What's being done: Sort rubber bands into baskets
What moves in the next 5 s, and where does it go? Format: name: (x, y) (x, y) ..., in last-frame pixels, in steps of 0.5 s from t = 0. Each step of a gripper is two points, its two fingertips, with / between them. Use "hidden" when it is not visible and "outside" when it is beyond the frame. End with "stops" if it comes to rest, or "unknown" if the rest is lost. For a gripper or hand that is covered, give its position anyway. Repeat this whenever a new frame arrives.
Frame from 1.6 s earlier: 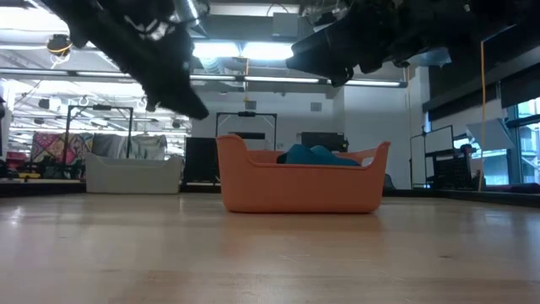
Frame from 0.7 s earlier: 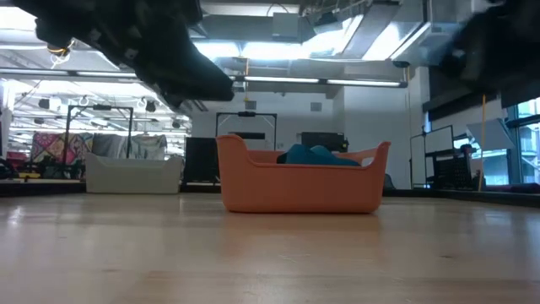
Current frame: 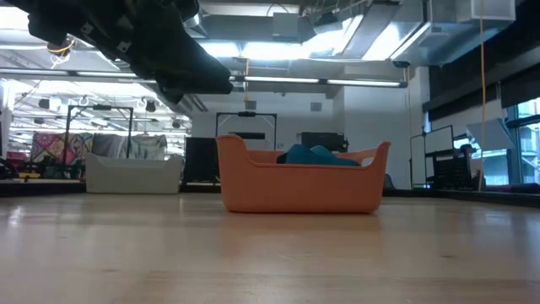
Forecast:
wide black rubber band: hidden hidden hidden hidden hidden hidden hidden (395, 151) (356, 144) (317, 138) hidden
robot's left gripper: (232, 88)/(229, 77) (232, 87)/(229, 77) (235, 84)/(233, 73) (236, 84)/(233, 74) (235, 84)/(233, 74) (235, 86)/(232, 76) (229, 69)/(225, 58) (206, 38)/(199, 28) (197, 23)/(191, 15) (198, 45)/(195, 37) (200, 47)/(196, 39)
robot's right gripper: outside outside outside outside outside outside (435, 110)/(435, 110) (367, 104)/(368, 104) (322, 100)/(322, 100) (296, 96)/(296, 96) (294, 127)/(294, 127)

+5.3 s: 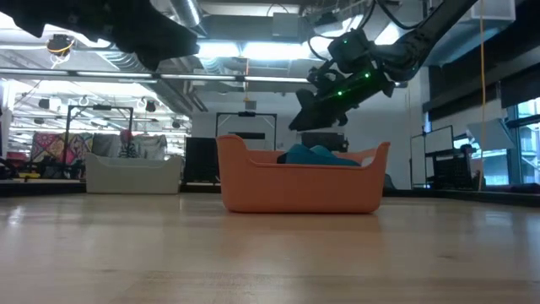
robot's left gripper: (199, 49)/(196, 40) (198, 54)/(195, 46) (205, 51)/(202, 42) (220, 54)/(218, 45) (219, 41)/(216, 30) stops
robot's right gripper: (290, 128)/(297, 130) (299, 102)/(306, 106) (357, 70)/(354, 84) (481, 50)/(459, 82) outside outside outside outside outside outside (449, 86)/(449, 86)

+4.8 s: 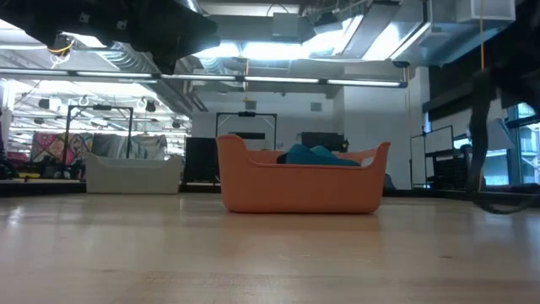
thin black rubber band: (496, 145) (434, 136) (377, 129) (347, 136) (317, 142) (291, 148) hidden hidden hidden hidden hidden
robot's right gripper: (496, 83)/(496, 84) (410, 83)/(410, 83) (358, 101)/(358, 100) (304, 85)/(305, 85) (295, 109)/(295, 109) (296, 145)/(299, 145) (296, 143)/(304, 142) (311, 97)/(315, 102) (383, 86)/(377, 101) (515, 94)/(501, 112) outside

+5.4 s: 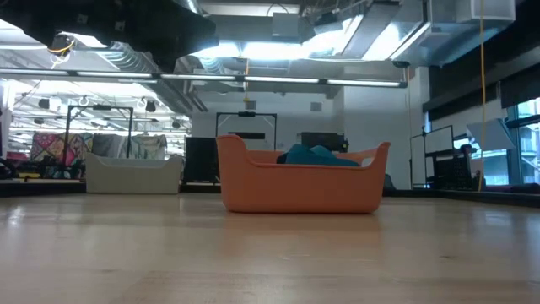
teal rubber band: hidden hidden hidden hidden hidden hidden hidden (338, 97) (318, 138) (309, 156) (309, 159)
robot's right gripper: outside outside outside outside outside (485, 104)/(485, 105) (392, 77)/(392, 78) (315, 53)/(315, 53) (321, 126)/(321, 126) (322, 152)/(323, 152) (323, 122)/(324, 129)

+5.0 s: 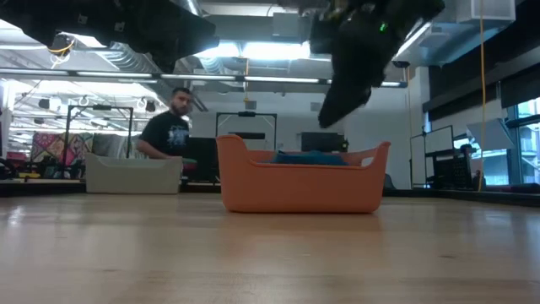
small black rubber band: hidden hidden hidden hidden hidden hidden hidden hidden (396, 58) (356, 76) (311, 106)
robot's left gripper: (218, 42)/(215, 31) (218, 41)/(215, 31) (218, 40)/(215, 30) (220, 30)/(217, 20) (222, 32)/(220, 21) (222, 35)/(219, 23) (222, 34)/(219, 23) (222, 34)/(219, 22) (219, 37)/(216, 24) (214, 31)/(210, 18) (213, 25)/(208, 11)
robot's right gripper: (323, 122)/(324, 129) (397, 76)/(386, 96) outside outside outside outside outside outside (440, 76)/(440, 76) (357, 61)/(357, 61) (301, 90)/(301, 90)

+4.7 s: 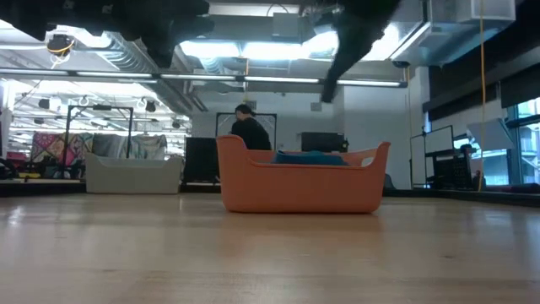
small black rubber band: (329, 88) (300, 118) hidden hidden hidden hidden hidden hidden hidden hidden hidden
red rubber band: hidden hidden hidden hidden hidden hidden hidden hidden hidden (537, 209) (499, 188)
robot's right gripper: (334, 79)/(334, 79) (296, 102)/(297, 102) (291, 143)/(293, 143) (293, 142)/(304, 142) (286, 114)/(295, 119) (421, 78)/(409, 97) outside outside outside outside (496, 175)/(496, 175)

